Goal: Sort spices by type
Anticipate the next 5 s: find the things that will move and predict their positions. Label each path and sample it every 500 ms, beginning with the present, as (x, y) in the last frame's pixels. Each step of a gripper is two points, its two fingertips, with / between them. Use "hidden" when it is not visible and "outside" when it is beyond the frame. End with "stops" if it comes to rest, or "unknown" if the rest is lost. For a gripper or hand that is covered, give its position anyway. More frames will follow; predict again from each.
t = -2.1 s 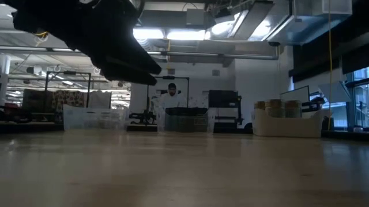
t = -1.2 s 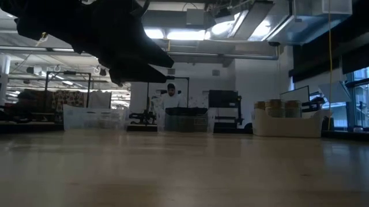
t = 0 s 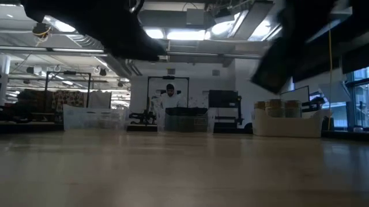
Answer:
dark rectangular spice container: (276, 66) (221, 71) (212, 88) (205, 107) (201, 119) stops
robot's left gripper: (160, 57)/(164, 50) (145, 83)/(150, 83) (146, 83)/(151, 83) (146, 87)/(153, 87) (147, 88)/(153, 88) (147, 88)/(153, 88) (150, 84)/(156, 81) (163, 68)/(167, 62) (166, 60)/(171, 50) stops
robot's right gripper: (291, 58)/(287, 60) (226, 71)/(227, 68) (213, 88)/(214, 87) (207, 105)/(208, 104) (205, 110)/(208, 108) (219, 73)/(221, 73) (286, 27)/(273, 41) outside outside outside outside

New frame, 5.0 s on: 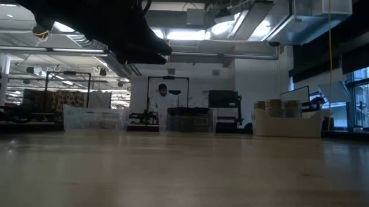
small glass jar of orange-brown spice: hidden hidden hidden (280, 116) (271, 120) (261, 124) (255, 128) stops
robot's left gripper: (165, 60)/(170, 51) (165, 60)/(170, 51) (148, 90)/(152, 85) (136, 113)/(138, 113) (143, 113)/(146, 114) (151, 114)/(155, 116) (155, 110)/(159, 112) (178, 93)/(181, 85) (227, 91)/(236, 86) (254, 110)/(266, 108) (254, 122)/(265, 122)
robot's right gripper: outside outside outside (256, 113)/(254, 114) (235, 114)/(237, 115) (262, 127)/(263, 128) (261, 121)/(263, 122) (282, 88)/(278, 90) (300, 122)/(299, 123) (301, 131)/(302, 130) (299, 129)/(299, 128)

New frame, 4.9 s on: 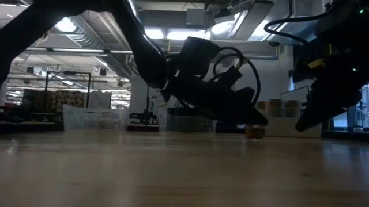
small glass jar of orange-brown spice: (255, 128) (252, 126) (204, 79) (126, 79) (98, 95) (94, 104) (91, 113) (88, 120) stops
robot's left gripper: (254, 122)/(267, 122) (256, 120)/(263, 121) (217, 75)/(223, 74) (130, 70)/(137, 71) (99, 90)/(107, 91) (85, 101)/(94, 102) (84, 113)/(94, 114) (84, 112)/(96, 113) (112, 85)/(121, 82) (131, 68)/(131, 65) (116, 70)/(116, 70)
robot's right gripper: (300, 130)/(301, 129) (298, 129)/(299, 128) (302, 138)/(303, 137) (293, 131)/(296, 131) (289, 128)/(294, 129) (289, 128)/(294, 128) (289, 127)/(293, 128) (289, 127)/(294, 128) (286, 124)/(290, 126) (265, 81)/(264, 86) (282, 53)/(281, 54)

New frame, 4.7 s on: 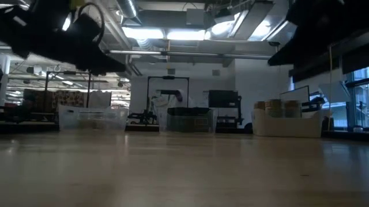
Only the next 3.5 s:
robot's left gripper: (126, 67)/(126, 67) (112, 67)/(112, 67) (113, 63)/(113, 63) (104, 63)/(104, 63) (100, 57)/(99, 57) stops
robot's right gripper: (268, 63)/(268, 64) (293, 54)/(292, 55) (305, 55)/(304, 56) (303, 53)/(302, 54) (319, 49)/(317, 50) (319, 49)/(317, 50) (319, 45)/(317, 47) (319, 45)/(317, 46)

